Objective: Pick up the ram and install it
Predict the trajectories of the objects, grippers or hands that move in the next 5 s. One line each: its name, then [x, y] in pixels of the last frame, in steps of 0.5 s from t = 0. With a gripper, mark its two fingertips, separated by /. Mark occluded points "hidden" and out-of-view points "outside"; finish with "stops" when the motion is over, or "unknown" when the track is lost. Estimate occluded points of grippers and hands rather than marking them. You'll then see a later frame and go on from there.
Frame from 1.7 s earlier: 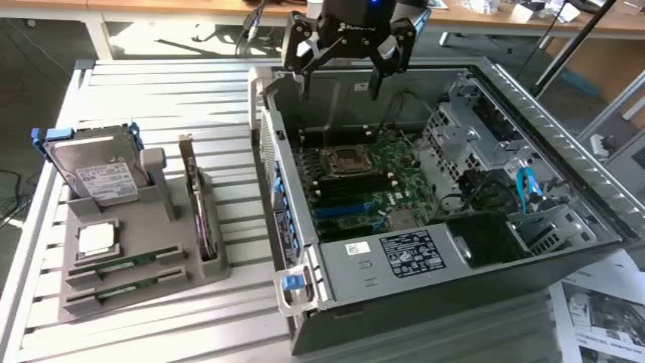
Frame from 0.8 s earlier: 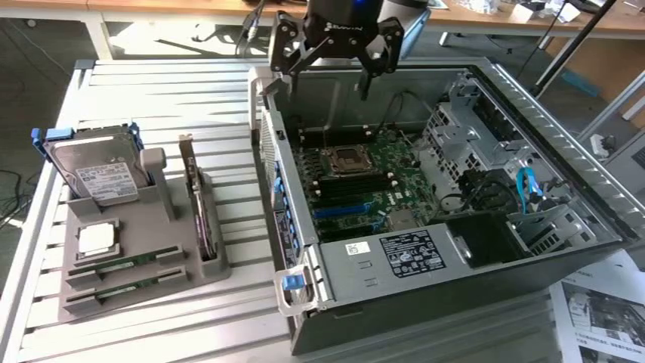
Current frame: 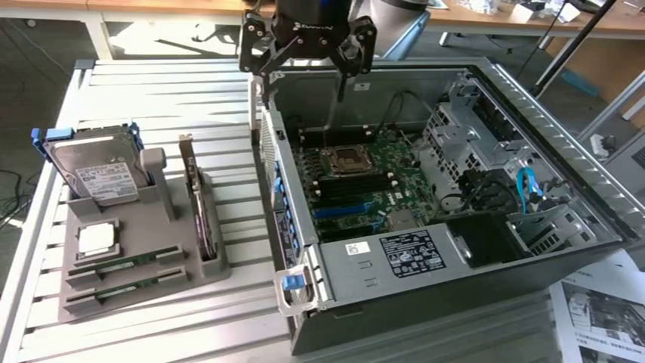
gripper: [337, 92]/[272, 93] [320, 93]/[253, 94] [299, 94]/[231, 95] [278, 95]/[207, 96] [261, 96]/[188, 97] [243, 97]/[169, 98] [223, 98]/[147, 99] [212, 98]/[134, 100] [211, 99]/[135, 100] [205, 102]/[144, 103] [197, 105]/[154, 106]

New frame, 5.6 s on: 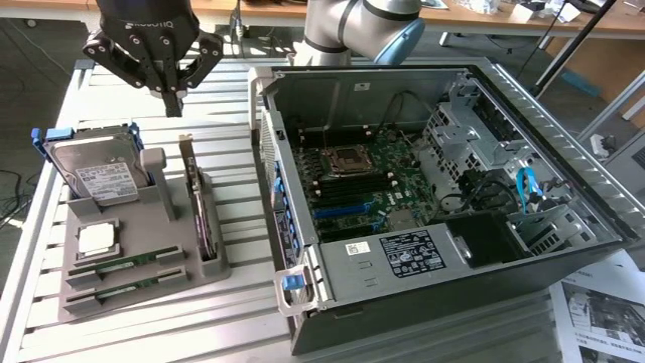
gripper: [178, 107]/[174, 108] [176, 107]/[176, 107] [171, 107]/[171, 107] [157, 108]/[156, 108] [144, 109]/[143, 109] [135, 109]/[134, 109] [135, 109]/[134, 109] [135, 111]/[134, 111] [134, 115]/[134, 115] [134, 118]/[134, 118] [134, 122]/[133, 122]

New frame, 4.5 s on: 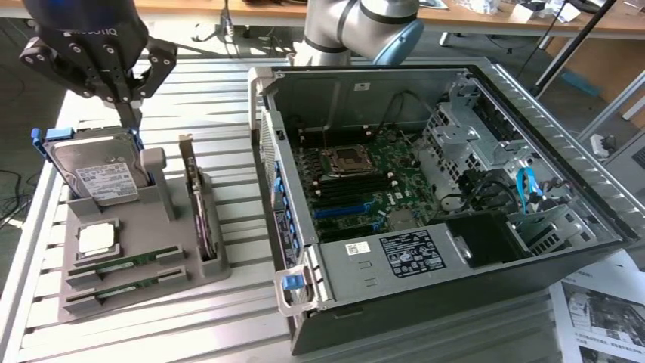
gripper: [134, 118]/[134, 118] [134, 122]/[133, 122] [133, 126]/[133, 126] [133, 130]/[132, 130] [132, 137]/[132, 137] [132, 144]/[131, 144] [131, 149]/[131, 149] [131, 155]/[130, 155] [130, 161]/[129, 161] [130, 167]/[129, 167] [129, 174]/[128, 174]

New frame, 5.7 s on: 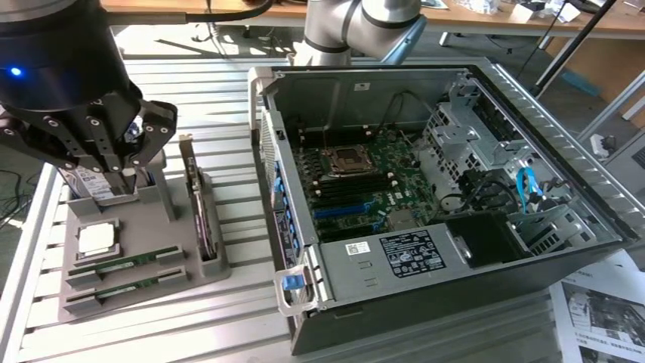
gripper: [128, 183]/[127, 183] [127, 192]/[126, 192] [126, 200]/[126, 200] [126, 207]/[125, 208] [125, 217]/[124, 217] stops

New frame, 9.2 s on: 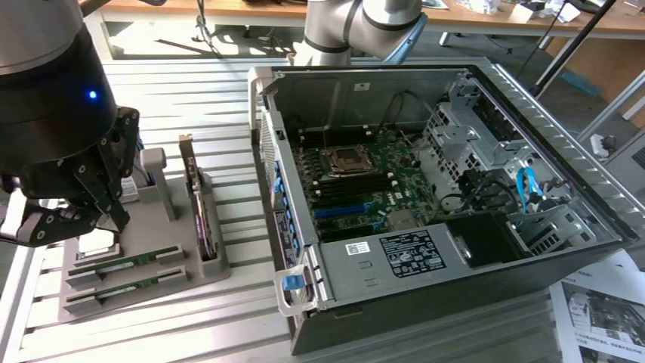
gripper: [112, 221]/[112, 222] [111, 223]/[110, 223] [110, 224]/[110, 224] [109, 225]/[109, 226] [109, 226]/[109, 226] [109, 226]/[109, 226] [109, 220]/[109, 233] [111, 214]/[110, 240] [118, 216]/[117, 241] stops

